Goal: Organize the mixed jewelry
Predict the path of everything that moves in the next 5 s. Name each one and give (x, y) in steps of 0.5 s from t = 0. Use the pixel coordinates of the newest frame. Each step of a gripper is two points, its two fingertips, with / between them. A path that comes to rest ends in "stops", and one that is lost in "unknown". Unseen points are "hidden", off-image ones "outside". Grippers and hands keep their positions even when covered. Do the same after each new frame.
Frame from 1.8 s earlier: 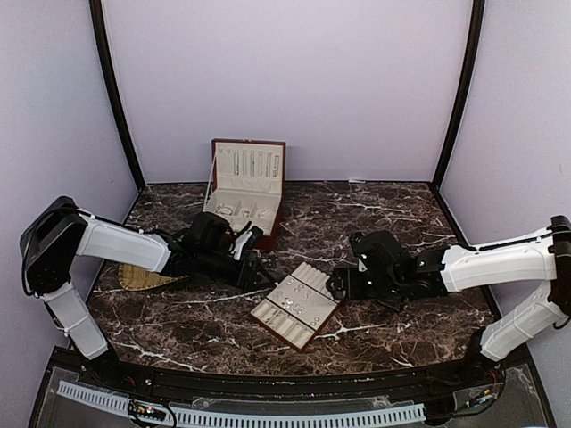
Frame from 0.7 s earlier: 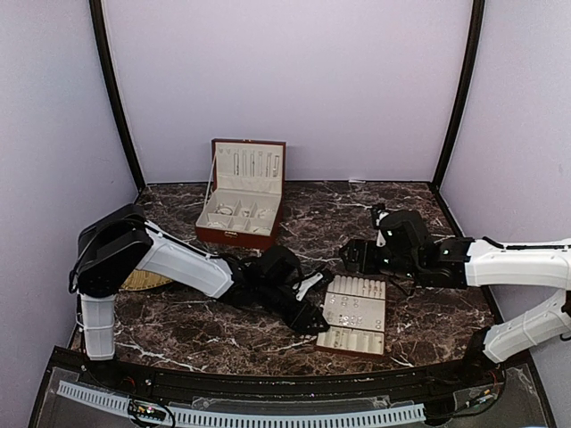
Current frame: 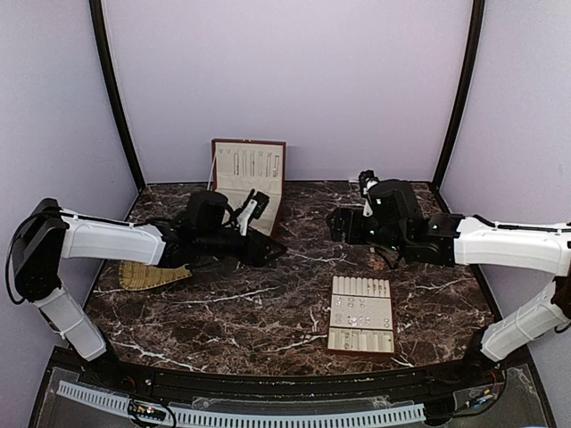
red-brown jewelry box: (244, 196) (244, 196) (244, 196) (244, 197) (248, 215) (262, 246) (269, 255) stops
thin gold chain necklace: (377, 262) (377, 262) (377, 262) (377, 262) (377, 262) (377, 262) (377, 262) (377, 262) (377, 262) hidden (385, 240)
robot's left gripper: (270, 242)/(285, 250) (195, 195)/(217, 193) (198, 212)/(214, 210) (203, 214)/(205, 214) (206, 238)/(208, 238) (217, 278)/(218, 278) (212, 290)/(233, 291) (179, 222)/(209, 226) (190, 193)/(218, 206) (193, 201)/(220, 216) (208, 198)/(227, 214)
robot's right gripper: (328, 218)/(361, 220) (340, 208)/(373, 212) (356, 217)/(388, 222) (360, 224)/(393, 230) (375, 226)/(409, 233) (379, 239)/(412, 246) (386, 262)/(409, 267) (378, 259)/(394, 260) (377, 263)/(388, 264) (381, 260)/(382, 260) (392, 234)/(392, 234)

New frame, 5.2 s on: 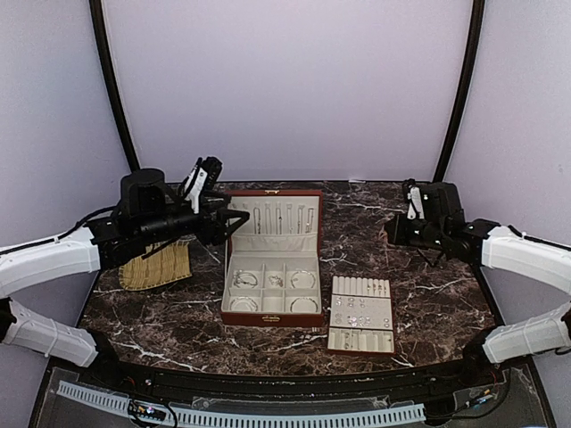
thin gold chain necklace: (385, 240) (357, 230) (337, 225) (335, 218) (335, 215) (336, 216) (333, 243) (326, 288) (322, 293) (312, 290) (301, 281)
robot's left gripper: (231, 199)/(249, 216) (294, 224)/(307, 240) (318, 228)/(331, 245) (331, 232)/(343, 248) (339, 236)/(344, 245) (340, 241)/(340, 242) (327, 271)/(327, 272) (309, 303)/(309, 303) (295, 307)/(296, 307) (285, 281)/(286, 282) (271, 256)/(271, 257)
robot's right gripper: (386, 226)/(387, 226) (356, 215)/(356, 215) (338, 209)/(338, 209) (335, 205)/(336, 205) (337, 200)/(337, 200) (337, 200)/(337, 200) (342, 241)/(342, 241) (336, 278)/(337, 278) (335, 278)/(341, 279) (325, 280)/(333, 279) (314, 286)/(324, 282)

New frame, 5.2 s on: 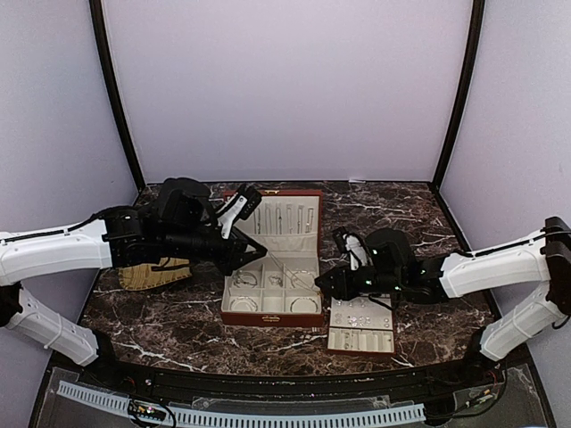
thin gold chain necklace: (295, 276) (294, 278) (294, 277) (296, 278) (306, 295) (308, 313) (305, 316) (305, 318) (305, 318) (297, 310) (296, 316)
robot's left gripper: (265, 252)/(265, 252) (263, 253)/(264, 254) (262, 253)/(263, 253) (261, 259)/(262, 259) (265, 304)/(266, 305) (277, 319)/(284, 335) (295, 307)/(299, 314) (302, 305)/(304, 311) (303, 306)/(303, 307) (296, 298)/(296, 299) (295, 303)/(296, 303)
robot's right gripper: (316, 282)/(326, 279) (317, 290)/(326, 287) (318, 292)/(320, 291) (327, 284)/(328, 284) (323, 283)/(323, 283) (311, 296)/(311, 295) (307, 304)/(307, 304) (306, 305)/(307, 305) (308, 303)/(308, 302) (313, 299)/(316, 297) (308, 310)/(314, 307)

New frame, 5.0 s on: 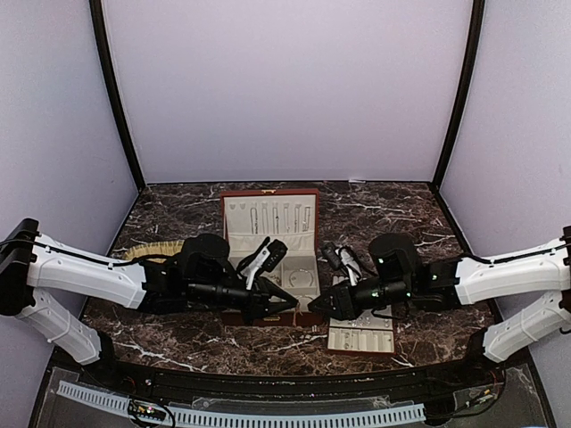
robot's left gripper: (295, 303)/(296, 303) (295, 305)/(295, 305) (294, 306)/(294, 307) (293, 305)/(294, 305) (291, 302)/(291, 302) (280, 296)/(281, 297) (276, 294)/(277, 294) (282, 295)/(288, 303) (291, 299)/(296, 307) (295, 299)/(299, 305) (298, 300)/(303, 307)
robot's right gripper: (309, 308)/(314, 305) (299, 319)/(305, 315) (295, 321)/(301, 317) (292, 320)/(298, 316) (287, 319)/(291, 315) (300, 295)/(301, 295) (307, 294)/(308, 294) (301, 302)/(302, 302) stops

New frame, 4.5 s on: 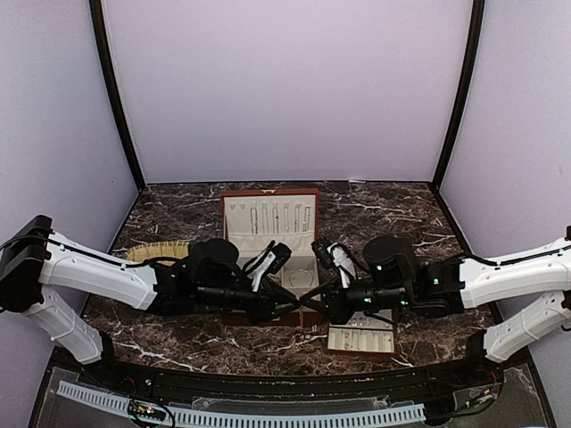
thin gold chain necklace: (302, 317) (302, 318) (301, 316) (299, 313) (297, 320) (296, 327) stops
robot's left gripper: (295, 299)/(299, 305) (298, 300)/(302, 306) (303, 303)/(305, 306) (300, 304)/(300, 304) (296, 311)/(296, 312) (296, 316)/(296, 316) (295, 316)/(295, 317) (295, 315)/(296, 315) (293, 310)/(293, 310) (288, 307)/(290, 310) (288, 302)/(292, 312)
robot's right gripper: (301, 301)/(302, 301) (302, 299)/(302, 299) (303, 299)/(303, 299) (310, 294)/(310, 294) (307, 299)/(322, 292) (309, 311)/(318, 305) (301, 321)/(307, 315) (293, 321)/(299, 315) (296, 316)/(296, 315) (299, 310)/(300, 309) (302, 310)/(303, 310)

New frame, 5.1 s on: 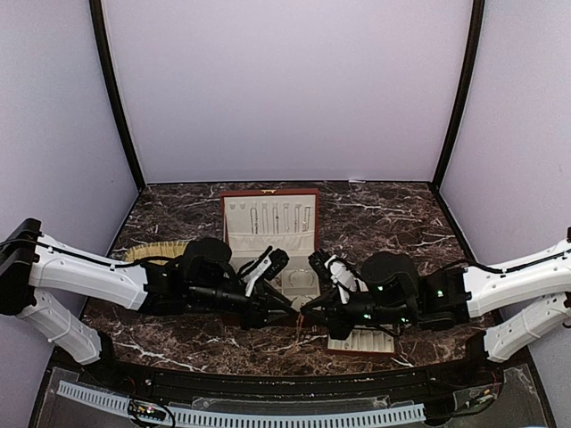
thin gold chain necklace: (299, 325) (300, 325) (301, 326) (302, 326) (303, 325) (303, 325) (304, 323) (299, 316) (292, 317) stops
robot's left gripper: (291, 305)/(295, 314) (297, 301)/(300, 308) (295, 308)/(298, 315) (298, 306)/(300, 313) (302, 309)/(304, 316) (305, 308)/(307, 314) (308, 309)/(308, 309) (296, 300)/(297, 300) (293, 305)/(293, 305) stops
robot's right gripper: (302, 310)/(302, 310) (301, 312)/(301, 312) (301, 311)/(302, 310) (301, 311)/(302, 311) (301, 310)/(302, 310) (302, 308)/(302, 308) (305, 307)/(305, 307) (301, 321)/(310, 313) (301, 315)/(311, 308) (296, 318)/(302, 314) (292, 318)/(298, 313)

